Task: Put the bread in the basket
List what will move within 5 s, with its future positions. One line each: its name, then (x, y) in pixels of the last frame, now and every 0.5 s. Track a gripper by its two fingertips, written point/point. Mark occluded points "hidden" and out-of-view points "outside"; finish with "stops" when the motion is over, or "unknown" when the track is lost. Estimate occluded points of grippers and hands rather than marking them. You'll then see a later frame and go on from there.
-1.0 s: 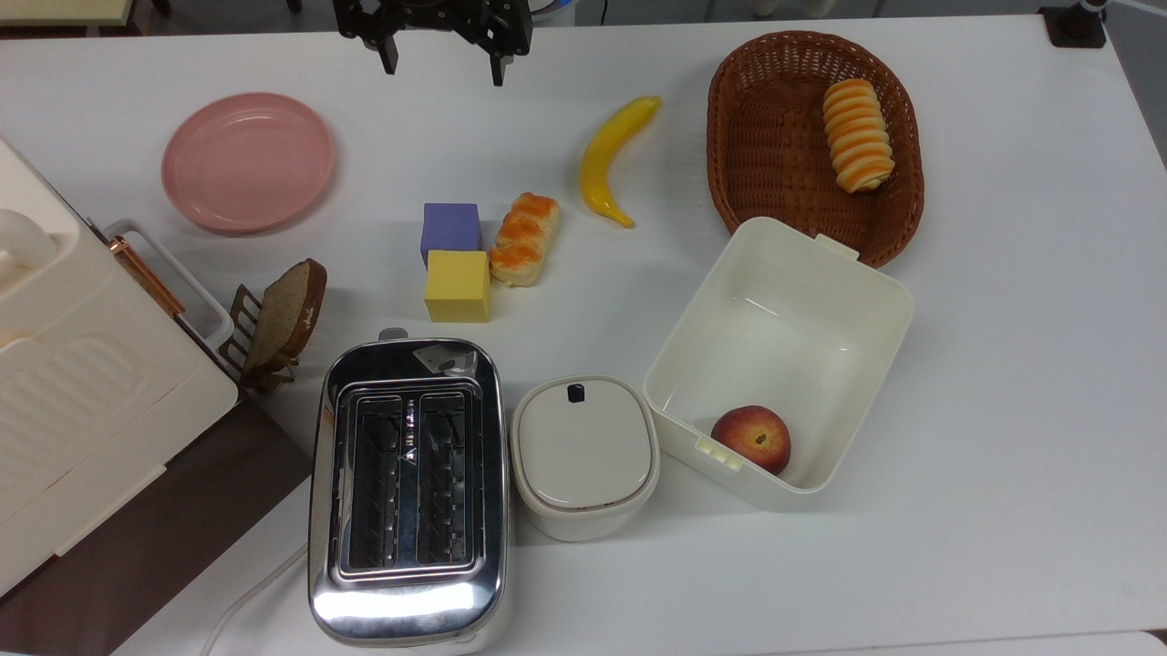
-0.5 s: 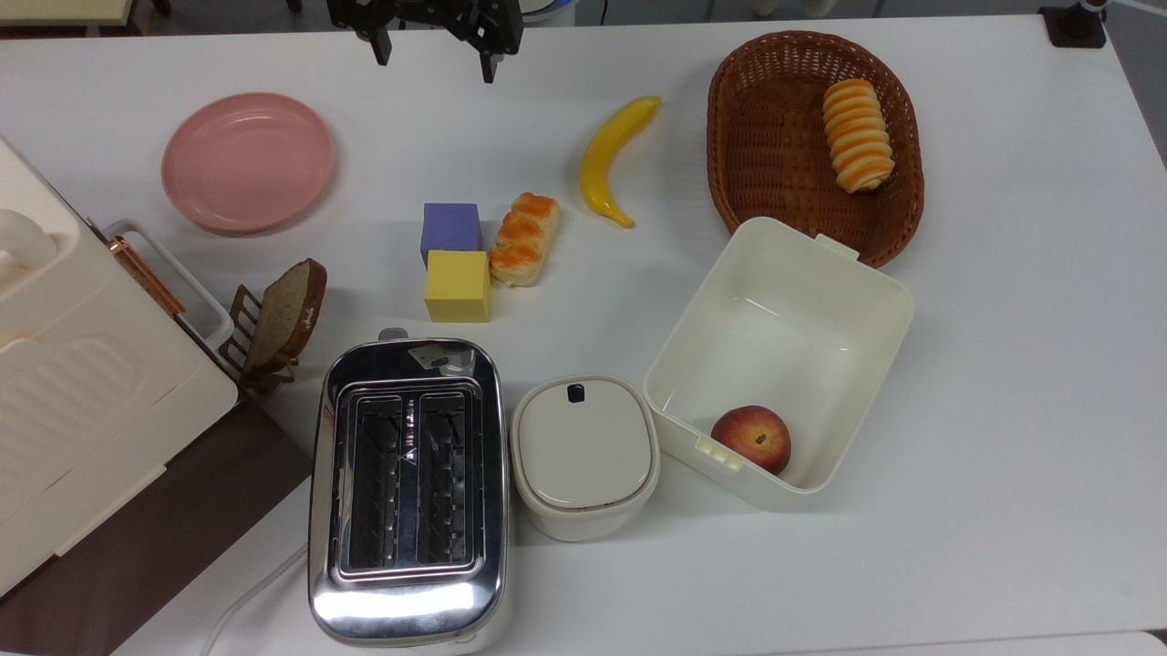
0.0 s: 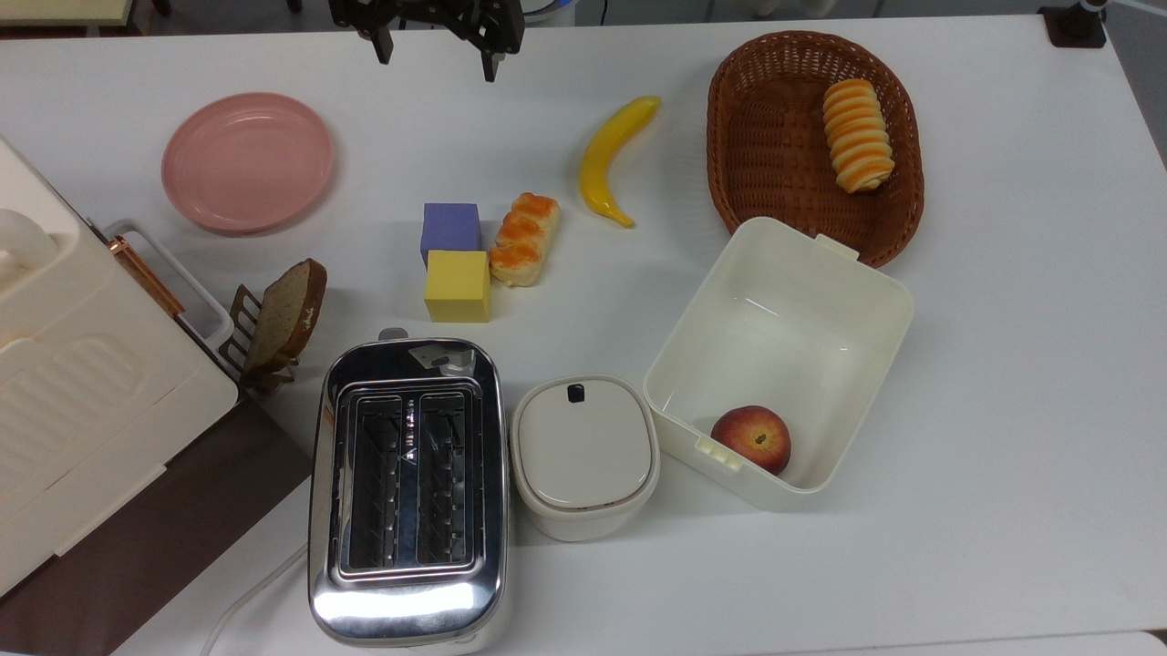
small glazed bread loaf: (525, 239) (525, 239) (525, 239) (525, 239) (525, 239) (525, 239) (525, 239) (525, 239) (525, 239) (529, 238) (565, 209)
robot gripper: (385, 62)/(490, 80) (388, 55)/(492, 73) (390, 53)/(494, 71) (389, 53)/(494, 71) (389, 54)/(494, 72) (401, 76)/(504, 93) (449, 131)/(542, 152) (482, 178)/(566, 200) (487, 215)/(563, 236) (503, 225)/(558, 244) (551, 193)/(591, 204)

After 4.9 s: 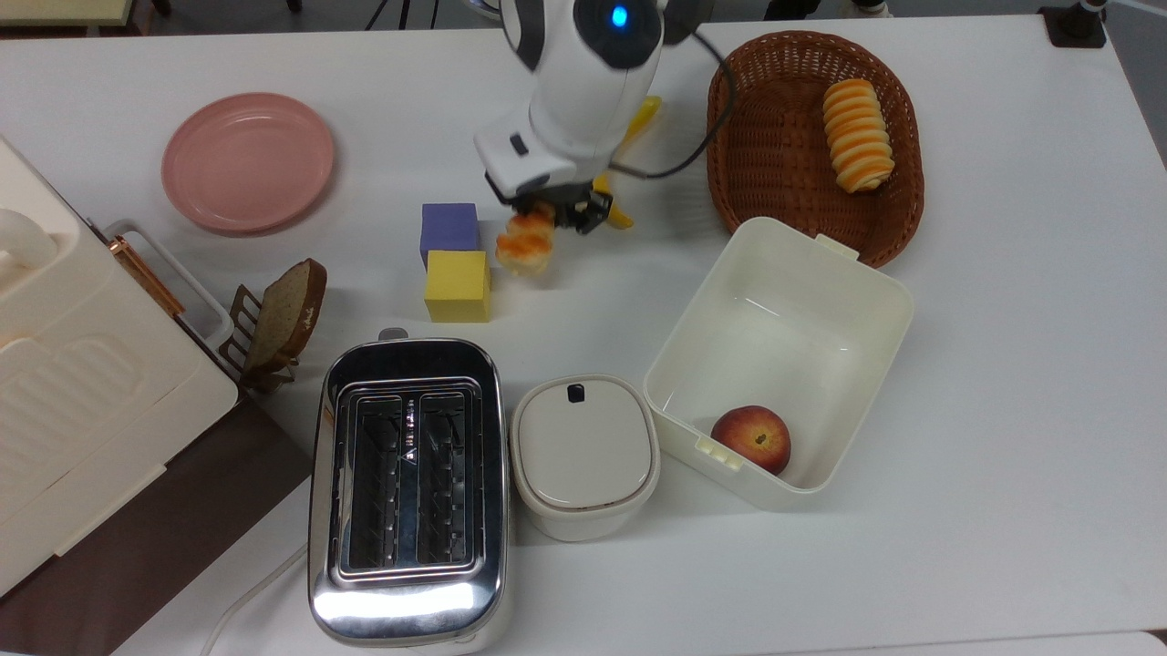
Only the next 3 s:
small glazed bread loaf: (531, 228) (683, 147) (784, 158) (778, 169) stops
robot gripper: (518, 213)/(556, 224) (666, 125)/(708, 134) (769, 132)/(813, 141) (744, 131)/(819, 149) (596, 35)/(687, 71) (390, 26)/(489, 52) (328, 16)/(432, 35)

